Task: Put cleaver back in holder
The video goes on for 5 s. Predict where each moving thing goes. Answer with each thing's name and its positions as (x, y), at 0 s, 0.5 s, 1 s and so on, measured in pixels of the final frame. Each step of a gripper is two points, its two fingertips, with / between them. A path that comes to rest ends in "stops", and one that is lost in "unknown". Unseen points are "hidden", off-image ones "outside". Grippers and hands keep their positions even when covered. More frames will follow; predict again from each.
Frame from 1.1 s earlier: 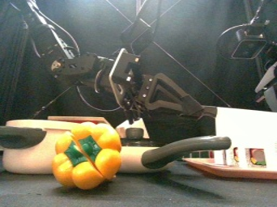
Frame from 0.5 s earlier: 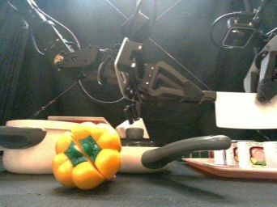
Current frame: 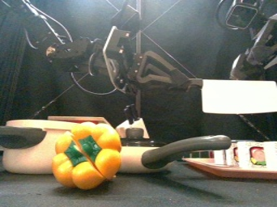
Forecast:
white cleaver with black handle: (229, 94) (190, 85) (152, 75) (134, 68) (126, 74) (121, 71) (113, 76) (104, 89) (104, 97) (106, 103) (109, 106)
left gripper: (189, 85)/(191, 82) (159, 75)/(160, 73) (128, 66)/(130, 64) (115, 58)/(117, 57) (110, 63)/(113, 61) (107, 60)/(110, 58) (101, 64)/(104, 62) (95, 77)/(99, 76) (97, 86)/(100, 84) (99, 92)/(103, 90) (102, 95)/(106, 93)
right gripper: (237, 89)/(231, 84) (227, 91)/(226, 89) (217, 94)/(220, 94) (217, 104)/(221, 105) (217, 107)/(221, 108) (217, 112)/(222, 113) (216, 112)/(220, 113) (213, 116)/(217, 117) (212, 120)/(216, 121) (212, 123)/(216, 124) (212, 125)/(216, 126)

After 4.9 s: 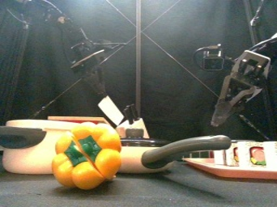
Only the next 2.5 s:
white cleaver with black handle: (108, 106) (111, 105) (112, 105) (113, 112) (115, 115) (122, 115)
cream knife holder block: (132, 131) (132, 131) (132, 131) (134, 131) (137, 131) (139, 131)
left gripper: (102, 95)/(106, 93) (104, 94)/(108, 92) (105, 94)/(109, 92) (106, 102)/(110, 100) (109, 105)/(113, 103) (118, 105)/(122, 103)

